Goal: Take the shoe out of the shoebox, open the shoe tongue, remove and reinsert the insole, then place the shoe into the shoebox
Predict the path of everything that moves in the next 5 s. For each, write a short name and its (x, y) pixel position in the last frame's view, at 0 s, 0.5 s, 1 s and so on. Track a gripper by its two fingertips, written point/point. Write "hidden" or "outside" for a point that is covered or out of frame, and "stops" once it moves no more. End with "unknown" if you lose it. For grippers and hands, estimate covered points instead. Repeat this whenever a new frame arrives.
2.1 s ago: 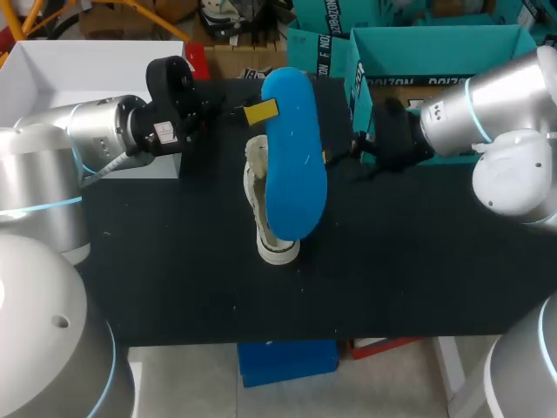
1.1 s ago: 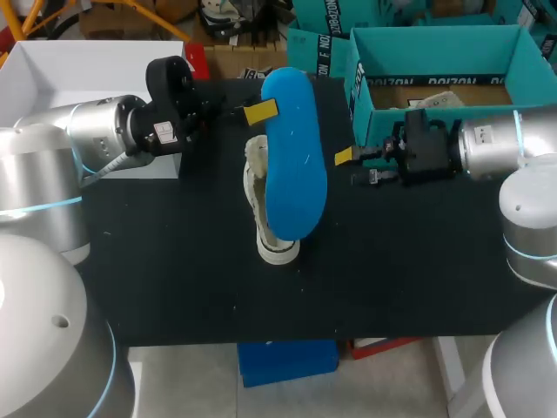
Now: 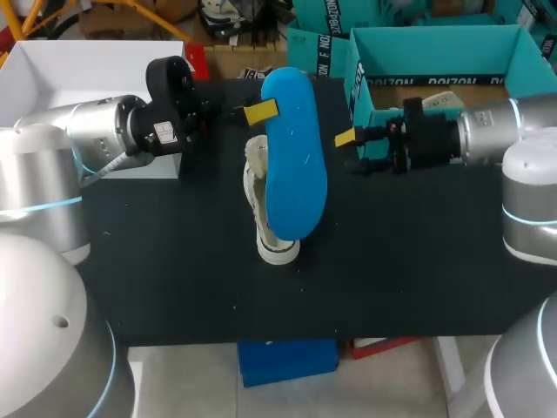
white and blue insole: (294, 157) (285, 154) (274, 160) (273, 160) (275, 159) (268, 181) (260, 204) (264, 202) (270, 192) (281, 181) (283, 179)
robot's left gripper: (279, 98)/(278, 100) (274, 113)/(273, 116) (262, 147)/(261, 150) (267, 166)/(265, 170) (267, 163)/(266, 166) (262, 195)/(260, 198) (252, 231)/(251, 233) (260, 241)/(259, 242) (268, 232)/(267, 233) (280, 217)/(279, 218) (281, 217)/(281, 218)

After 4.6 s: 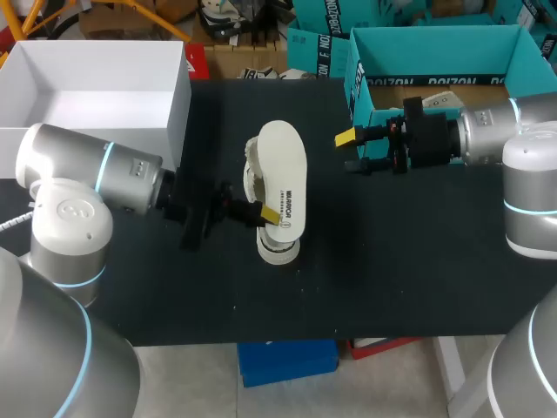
robot's left gripper: (281, 216)/(280, 218) (281, 217)/(280, 218) (281, 217)/(280, 218) (281, 217)/(280, 218) (281, 217)/(280, 218) (281, 217)/(280, 218) (281, 217)/(280, 218) (282, 216)/(281, 218) (280, 201)/(266, 218) (287, 178)/(252, 202) (301, 171)/(258, 190)
robot's right gripper: (335, 142)/(343, 165) (333, 145)/(339, 167) (323, 148)/(325, 171) (301, 160)/(307, 182) (286, 162)/(293, 181) (288, 158)/(294, 173) (292, 164)/(293, 168) stops

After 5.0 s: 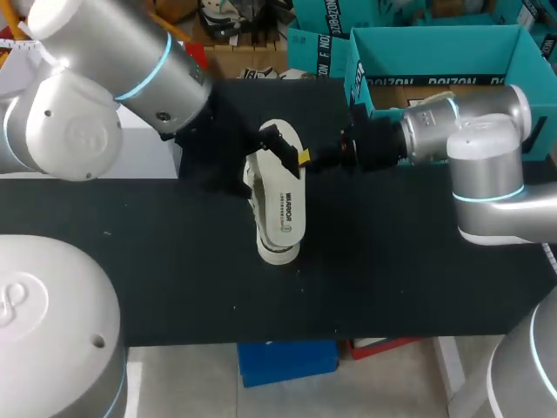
robot's left gripper: (301, 171)/(258, 190) (318, 168)/(269, 182) (320, 171)/(268, 179) (323, 169)/(271, 177) (321, 161)/(269, 168) (311, 130)/(262, 137) (305, 106)/(257, 111) (302, 91)/(257, 97) (301, 85)/(256, 91) (310, 96)/(263, 103) (309, 120)/(260, 126)

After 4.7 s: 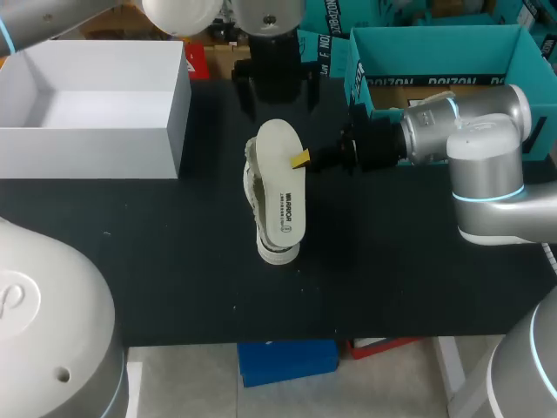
robot's left gripper: (309, 105)/(262, 111) (310, 133)/(261, 140) (317, 164)/(266, 171) (312, 178)/(261, 188) (287, 159)/(240, 177) (261, 155)/(225, 179) (253, 145)/(236, 176) (252, 153)/(244, 185) (253, 154)/(247, 187) (249, 145)/(246, 180) (247, 146)/(251, 178)

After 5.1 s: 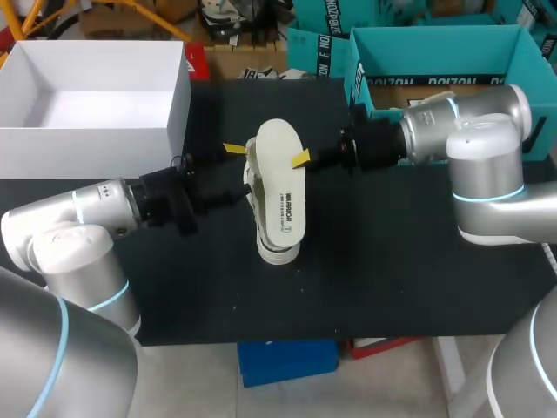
white and blue insole: (282, 181) (282, 181) (282, 181) (282, 181) (282, 181) (282, 181) (283, 181) (281, 185) (270, 192) (257, 199) (250, 207)
robot's left gripper: (248, 148)/(252, 181) (260, 153)/(264, 182) (269, 153)/(273, 182) (268, 154)/(271, 179) (272, 156)/(274, 176) (273, 158)/(274, 171) (275, 168)/(275, 169) (274, 171)/(274, 172) (261, 175)/(260, 177) (248, 185)/(248, 187) (245, 190)/(244, 192)
robot's right gripper: (291, 165)/(291, 166) (291, 165)/(291, 166) (291, 165)/(291, 166) (291, 165)/(291, 166) (291, 165)/(291, 166) (291, 165)/(291, 166) (291, 165)/(292, 166) (298, 160)/(305, 173) (317, 161)/(334, 183) (333, 173)/(359, 196) (355, 188)/(386, 212)

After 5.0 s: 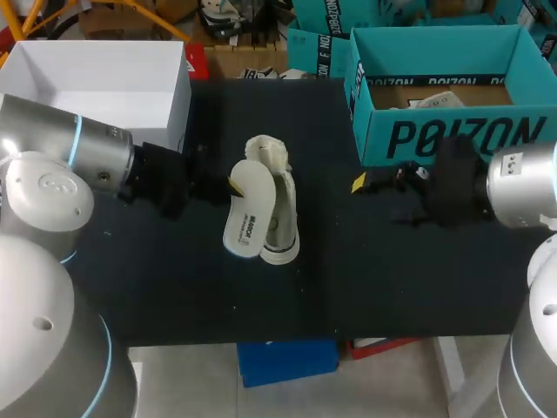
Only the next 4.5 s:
white and blue insole: (250, 207) (258, 213) (265, 220) (267, 231) (270, 235) (272, 229) (275, 223) stops
robot's left gripper: (245, 190)/(244, 192) (251, 192)/(250, 193) (264, 209)/(263, 211) (264, 224)/(263, 225) (268, 216)/(267, 217) (270, 209)/(269, 210) (271, 204)/(269, 205) (281, 195)/(268, 208) (278, 211)/(267, 220) (274, 220)/(273, 221)
robot's right gripper: (355, 188)/(386, 212) (367, 189)/(397, 213) stops

